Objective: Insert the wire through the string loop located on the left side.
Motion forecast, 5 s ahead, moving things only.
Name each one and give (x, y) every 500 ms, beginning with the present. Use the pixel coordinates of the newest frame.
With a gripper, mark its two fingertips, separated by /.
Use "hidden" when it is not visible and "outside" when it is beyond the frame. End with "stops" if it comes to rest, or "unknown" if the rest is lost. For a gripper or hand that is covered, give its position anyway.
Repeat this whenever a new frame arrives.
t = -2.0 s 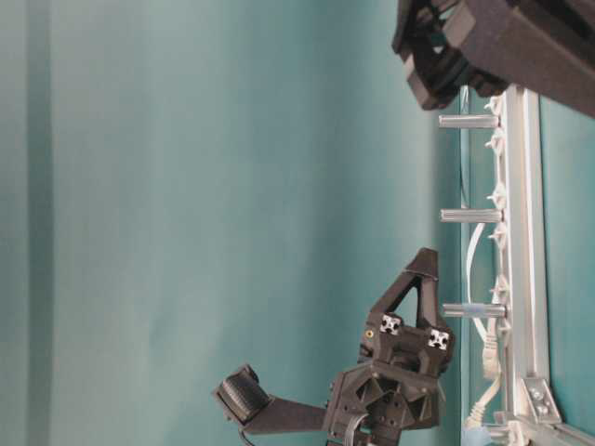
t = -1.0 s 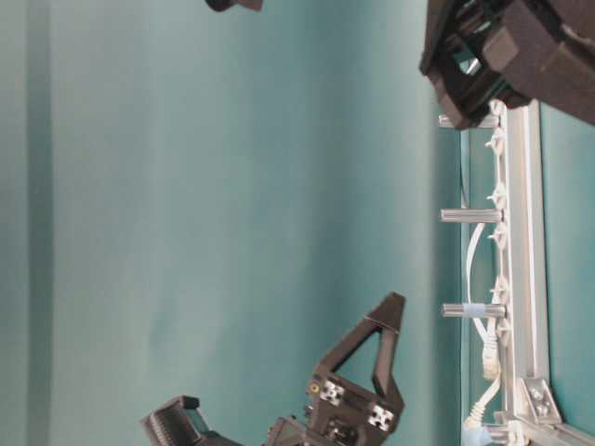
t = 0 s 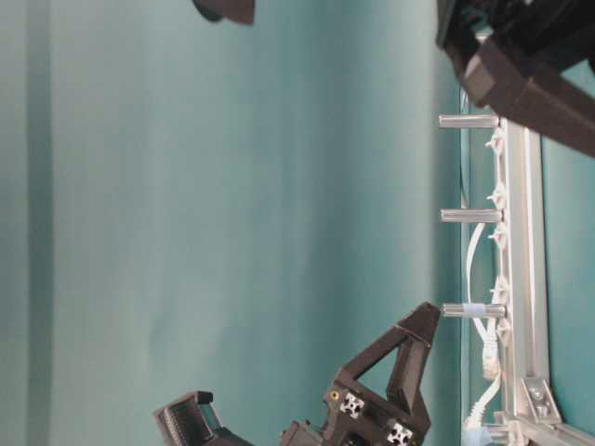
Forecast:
left gripper: (436, 308)/(430, 304) (425, 338)/(418, 334) (450, 360)/(430, 357) (450, 360)/(430, 357) (450, 360)/(430, 357) (448, 360)/(427, 357) (444, 362)/(424, 358) (441, 363)/(421, 359) (442, 370)/(422, 364) (431, 412)/(412, 398) (419, 441)/(402, 432)

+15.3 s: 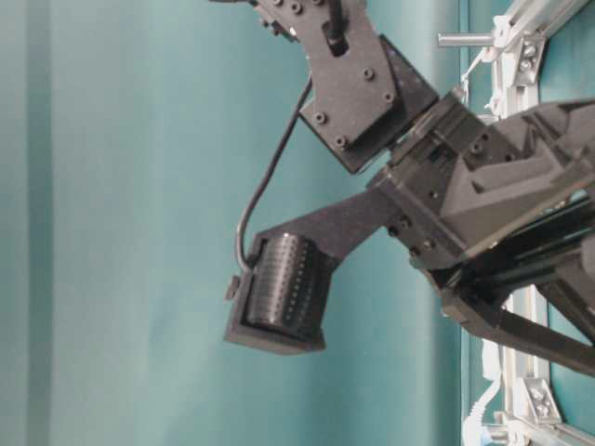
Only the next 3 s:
right gripper: outside outside outside (583, 383)/(533, 376) (504, 325)/(441, 312) (480, 295)/(425, 278) (481, 288)/(427, 272)

